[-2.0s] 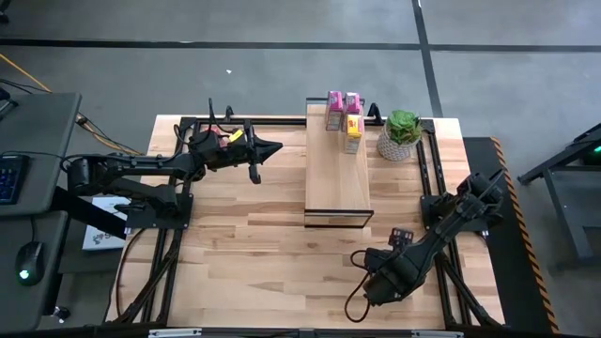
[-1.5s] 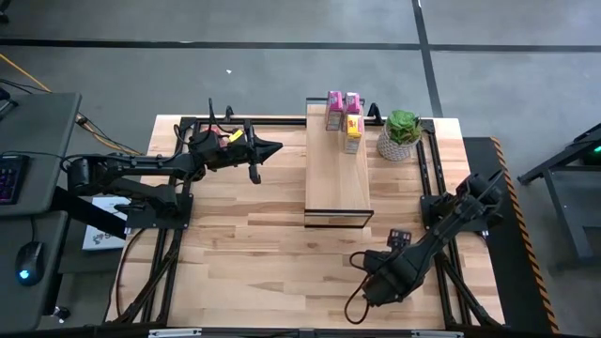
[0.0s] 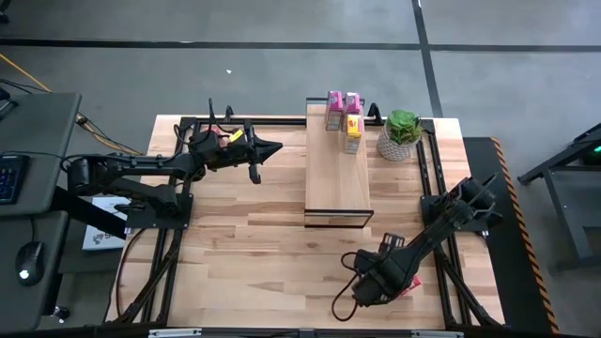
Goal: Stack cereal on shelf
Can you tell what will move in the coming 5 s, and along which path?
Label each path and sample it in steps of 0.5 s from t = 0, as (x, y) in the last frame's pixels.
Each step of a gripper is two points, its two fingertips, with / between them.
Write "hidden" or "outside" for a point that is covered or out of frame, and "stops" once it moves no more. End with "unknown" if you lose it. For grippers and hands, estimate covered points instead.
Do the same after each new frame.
robot's right gripper: (380, 274)/(385, 258) (372, 265)/(378, 249) (367, 265)/(372, 248) (360, 280)/(363, 262) (379, 305)/(384, 286) (379, 299)/(384, 281) (383, 298)/(387, 279) (382, 294)/(386, 275) (385, 291)/(389, 273) (374, 280)/(378, 263) (381, 275)/(391, 260)

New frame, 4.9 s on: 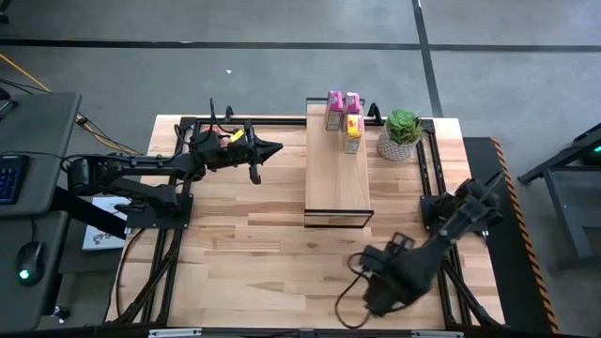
robot's left gripper: (283, 146)/(283, 146) (283, 145)/(283, 145) (283, 146)/(283, 146) (283, 146)/(283, 146) (283, 146)/(283, 146) (283, 146)/(283, 146) (283, 146)/(283, 146) (283, 146)/(283, 146) (269, 143)/(269, 143) stops
robot's right gripper: (377, 273)/(385, 257) (390, 271)/(403, 259) (377, 273)/(389, 260) (383, 268)/(395, 256) (384, 268)/(396, 256) (388, 270)/(400, 258) (382, 276)/(392, 264) (383, 273)/(388, 266) (351, 265)/(354, 255) (336, 169)/(343, 162) (340, 157)/(347, 152)

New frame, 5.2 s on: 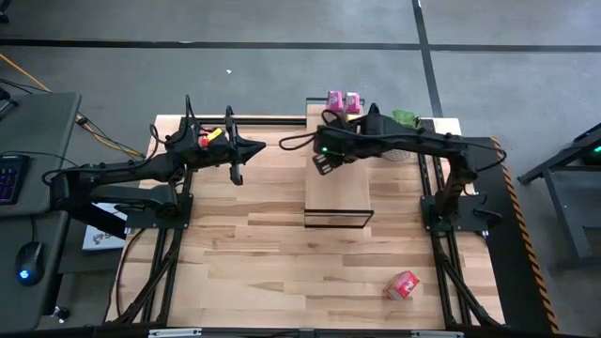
robot's right gripper: (333, 156)/(341, 152) (332, 152)/(340, 148) (329, 151)/(343, 144) (331, 152)/(345, 145) (336, 158)/(351, 151) (353, 187)/(361, 180) (349, 184)/(350, 184) (337, 173)/(337, 173) (333, 162)/(333, 162) (332, 155)/(332, 155) (332, 150)/(332, 150)

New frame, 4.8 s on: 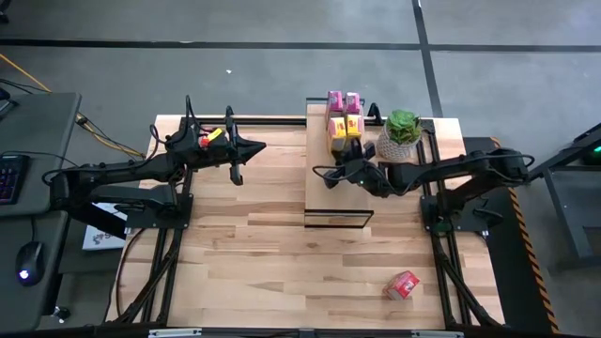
robot's left gripper: (266, 144)/(266, 144) (266, 144)/(266, 144) (266, 144)/(266, 144) (265, 143)/(265, 143) (265, 143)/(265, 143) (265, 143)/(265, 143) (265, 143)/(265, 143) (266, 146)/(266, 146) (267, 151)/(267, 151) (272, 188)/(272, 188) (296, 226)/(296, 226)
robot's right gripper: (332, 151)/(332, 151) (331, 149)/(331, 149) (320, 180)/(320, 180) (327, 182)/(331, 174) (363, 245)/(376, 236) (398, 299)/(418, 297) (387, 294)/(404, 289) (358, 271)/(362, 244) (347, 240)/(348, 217) (347, 221)/(348, 199) (408, 266)/(403, 241)

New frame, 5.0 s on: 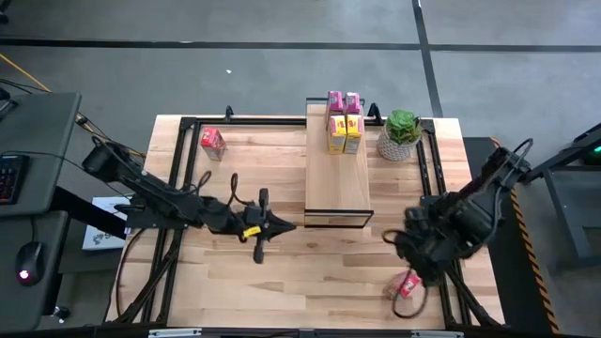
red cereal box: (402, 285) (402, 285) (402, 285) (402, 285) (403, 286) (408, 290) (380, 287) (352, 174) (360, 165) stops
robot's left gripper: (296, 226)/(296, 226) (301, 215)/(301, 215) stops
robot's right gripper: (408, 266)/(403, 241) (437, 283)/(426, 260) (426, 290)/(412, 269) (416, 296)/(401, 277) (411, 292)/(396, 276) (412, 291)/(404, 283) (396, 287)/(389, 278) (365, 182)/(367, 171) (364, 171)/(367, 163) (367, 168)/(370, 160) (362, 165)/(366, 155)

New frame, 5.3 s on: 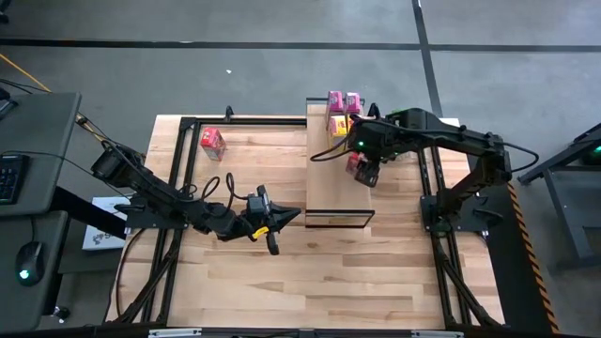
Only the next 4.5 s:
robot's right gripper: (359, 166)/(366, 151) (358, 165)/(364, 149) (366, 151)/(373, 134) (394, 137)/(395, 136) (385, 152)/(385, 151) (374, 160)/(374, 160) (370, 170)/(370, 170) (367, 177)/(367, 177) (372, 168)/(372, 168) (364, 169)/(364, 169)

